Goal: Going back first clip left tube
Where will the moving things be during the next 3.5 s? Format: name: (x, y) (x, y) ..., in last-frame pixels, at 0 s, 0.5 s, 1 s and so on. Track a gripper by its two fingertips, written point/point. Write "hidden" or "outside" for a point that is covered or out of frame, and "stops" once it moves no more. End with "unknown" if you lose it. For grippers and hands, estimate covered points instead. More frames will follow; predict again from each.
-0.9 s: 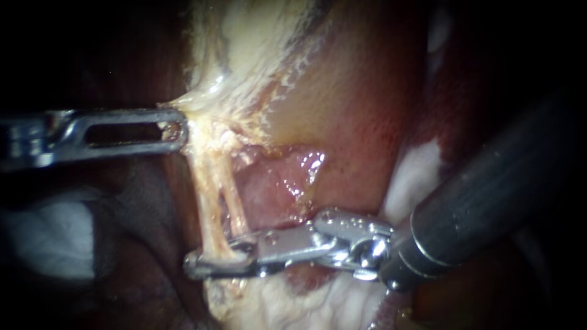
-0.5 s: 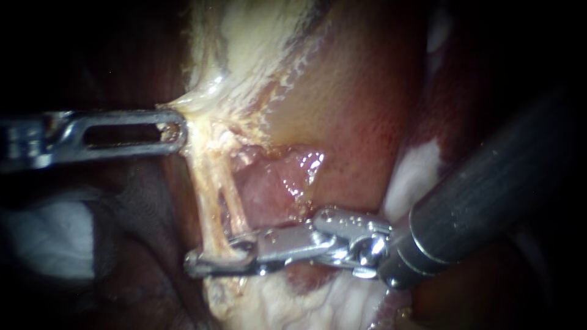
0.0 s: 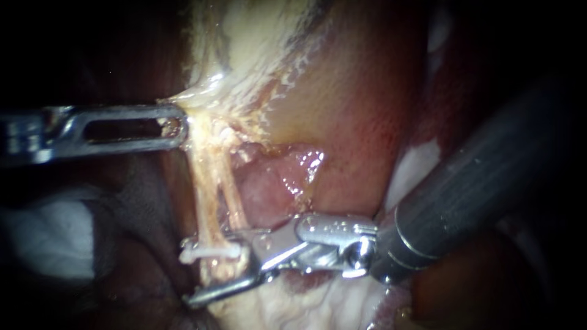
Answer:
white surgical clip: (211, 252) (210, 244) (219, 243) (222, 246) (221, 248) (234, 251) (258, 257) (260, 258)
pale gallbladder with tubes: (239, 89) (240, 89) (240, 89) (238, 88) (238, 89) (249, 92) (273, 97) (276, 98)
left gripper: (187, 124)/(183, 130) (189, 125)/(185, 131) (188, 125)/(184, 132) (184, 124)/(180, 130) (184, 125)/(181, 131) (199, 130)/(195, 137) (255, 146)/(251, 152) (259, 147)/(255, 153)
right gripper: (182, 244)/(186, 301) (180, 232)/(183, 291) (192, 224)/(198, 285) (262, 214)/(272, 280) (341, 173)/(350, 248) (358, 166)/(366, 240) stops

